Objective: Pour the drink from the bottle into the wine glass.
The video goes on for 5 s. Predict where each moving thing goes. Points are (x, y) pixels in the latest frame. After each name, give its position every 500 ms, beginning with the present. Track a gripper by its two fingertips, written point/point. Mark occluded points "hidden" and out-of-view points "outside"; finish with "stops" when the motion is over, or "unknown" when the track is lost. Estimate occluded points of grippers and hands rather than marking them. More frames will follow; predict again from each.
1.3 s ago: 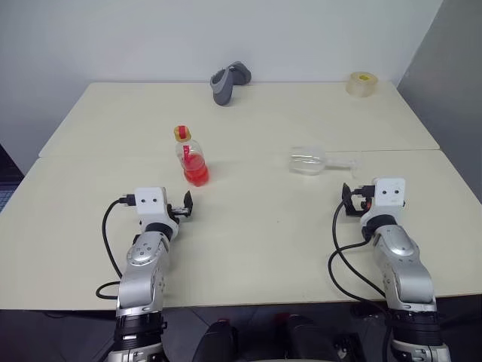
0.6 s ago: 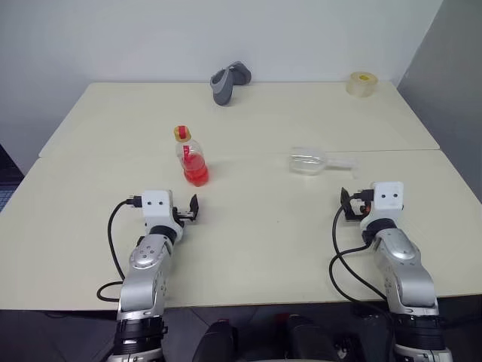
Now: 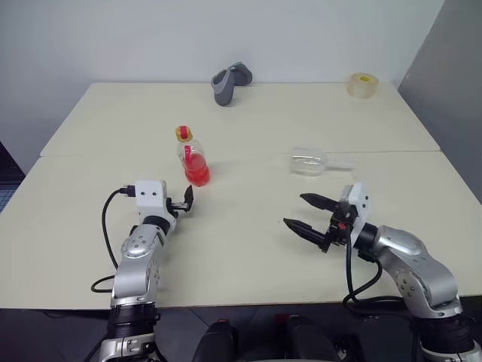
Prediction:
plastic bottle with red drink: (193, 158) (194, 157) (195, 156) (196, 155) (199, 155) (208, 152) (235, 154) (246, 155) (250, 155) (251, 154) (249, 159)
yellow bottle cap with red tape: (182, 134) (184, 132) (185, 131) (188, 130) (193, 129) (202, 125) (231, 124) (246, 125) (251, 124) (252, 123) (249, 127)
left gripper: (149, 185)/(191, 185) (160, 173)/(199, 175) (170, 162)/(208, 164) (179, 152)/(216, 155) (186, 148)/(216, 151) (199, 143)/(225, 148) (236, 143)/(256, 157) (254, 147)/(268, 163) (259, 147)/(272, 163) (260, 147)/(272, 163) (259, 151)/(272, 168)
right gripper: (283, 219)/(300, 195) (281, 213)/(298, 189) (279, 206)/(297, 183) (277, 199)/(297, 178) (279, 199)/(298, 177) (271, 171)/(294, 149) (252, 144)/(275, 123) (244, 139)/(264, 120) (241, 132)/(254, 117) (235, 126)/(251, 111) (230, 126)/(246, 109)

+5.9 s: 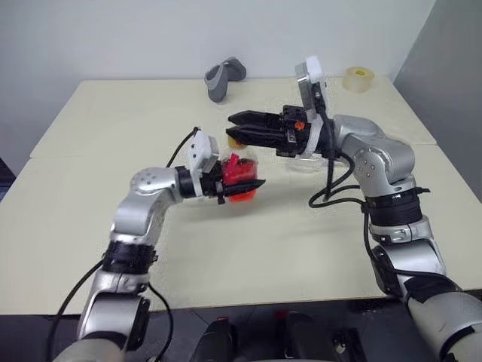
plastic bottle with red drink: (240, 170) (241, 164) (244, 150) (253, 145) (257, 145) (249, 163) (240, 184) (245, 168) (248, 149) stops
yellow bottle cap with red tape: (237, 139) (239, 131) (242, 115) (252, 112) (257, 111) (247, 130) (237, 152) (242, 135) (245, 115) (249, 118) (250, 119)
left gripper: (255, 162)/(266, 181) (256, 158)/(268, 177) (257, 143)/(270, 161) (264, 139)/(278, 155) (268, 139)/(281, 155) (263, 157)/(275, 175) (256, 177)/(268, 196) (256, 160)/(273, 176) (255, 141)/(273, 155) stops
right gripper: (225, 131)/(228, 118) (233, 132)/(237, 110) (245, 122)/(255, 90) (234, 109)/(251, 86) (233, 107)/(247, 91) (226, 130)/(230, 117) (219, 164)/(219, 141) (229, 153)/(240, 119) (225, 122)/(248, 95) (222, 115)/(246, 88) (233, 117)/(257, 89)

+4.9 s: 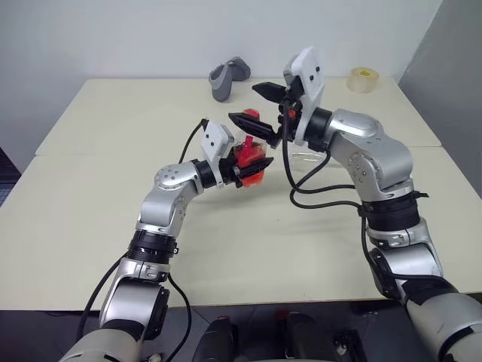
plastic bottle with red drink: (250, 151) (247, 149) (246, 149) (246, 149) (246, 149) (246, 149) (246, 149) (246, 149) (247, 150) (247, 160) (246, 173)
yellow bottle cap with red tape: (251, 118) (247, 117) (245, 115) (245, 115) (245, 115) (245, 115) (245, 115) (245, 115) (244, 117) (245, 127) (245, 131)
left gripper: (258, 143)/(274, 158) (255, 141)/(272, 156) (254, 140)/(271, 155) (253, 140)/(270, 155) (253, 140)/(270, 154) (255, 140)/(272, 154) (255, 140)/(272, 155) (254, 140)/(271, 155) (254, 142)/(270, 156) (255, 152)/(272, 168) (256, 166)/(271, 184)
right gripper: (227, 115)/(252, 87) (265, 121)/(288, 97) (255, 123)/(278, 98) (235, 119)/(257, 94) (241, 117)/(265, 93) (273, 123)/(296, 101) (247, 112)/(268, 90) (229, 119)/(247, 99) (231, 112)/(239, 100) (232, 125)/(238, 112) (232, 132)/(235, 118)

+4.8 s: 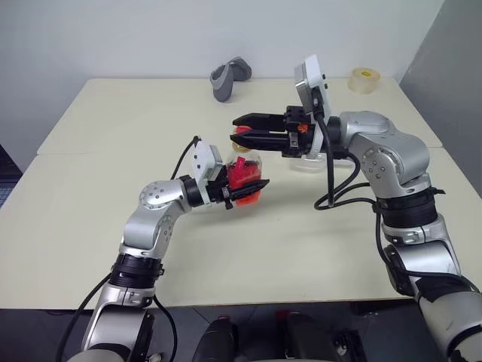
plastic bottle with red drink: (244, 170) (248, 176) (247, 183) (251, 184) (256, 181) (233, 172) (192, 156) (174, 151) (178, 153) stops
yellow bottle cap with red tape: (242, 137) (248, 122) (282, 123) (332, 188) (340, 207) hidden hidden hidden hidden hidden hidden
left gripper: (255, 163)/(270, 180) (258, 171)/(273, 189) (258, 177)/(271, 196) (262, 177)/(275, 195) (266, 175)/(281, 193) (237, 166)/(254, 179) (186, 152)/(209, 157) (161, 146)/(188, 147) (165, 146)/(193, 148) (160, 155)/(194, 157) (163, 162)/(199, 166)
right gripper: (229, 137)/(232, 122) (237, 125)/(240, 112) (271, 121)/(277, 112) (321, 179)/(332, 176) (325, 197)/(341, 194) (301, 191)/(331, 179) (263, 179)/(288, 160) (242, 172)/(263, 148) (245, 171)/(266, 147) (247, 168)/(269, 144) (255, 166)/(277, 143)

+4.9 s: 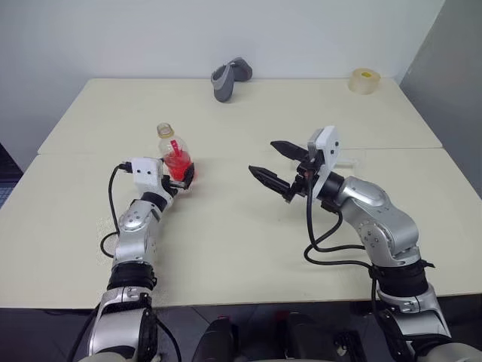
clear wine glass: (322, 161) (322, 161) (322, 161) (322, 161) (322, 161) (322, 161) (319, 161) (292, 154) (265, 148) (266, 151) (260, 142)
left gripper: (154, 160)/(193, 162) (197, 168)/(225, 182) (239, 176)/(257, 201) (252, 175)/(266, 203) (252, 174)/(266, 201) (251, 173)/(265, 199) (249, 171)/(264, 198) (223, 186)/(243, 208) (197, 201)/(222, 218) (189, 203)/(217, 218) (194, 198)/(221, 214)
right gripper: (249, 166)/(270, 143) (280, 168)/(303, 144) (312, 169)/(336, 145) (328, 170)/(349, 146) (332, 168)/(345, 143) (335, 167)/(342, 147) (337, 163)/(339, 154) (300, 164)/(305, 158) (264, 166)/(272, 161) (261, 173)/(270, 169) (254, 164)/(263, 160)

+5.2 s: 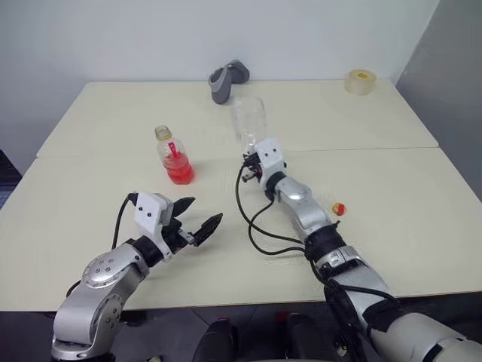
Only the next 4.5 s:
clear wine glass: (252, 134) (251, 149) (256, 151) stops
left gripper: (196, 198)/(223, 213) (197, 197)/(224, 212) (199, 196)/(225, 211) (194, 192)/(221, 207) (178, 184)/(210, 193) (153, 172)/(193, 174) (152, 163)/(193, 164) (157, 157)/(196, 158) (166, 149)/(203, 151) (170, 146)/(200, 147)
right gripper: (244, 155)/(254, 152) (246, 169)/(255, 165) (237, 174)/(264, 161) (250, 179)/(275, 164) (272, 200)/(293, 176) (274, 220)/(290, 185) (273, 218)/(290, 184) (273, 216)/(291, 184) stops

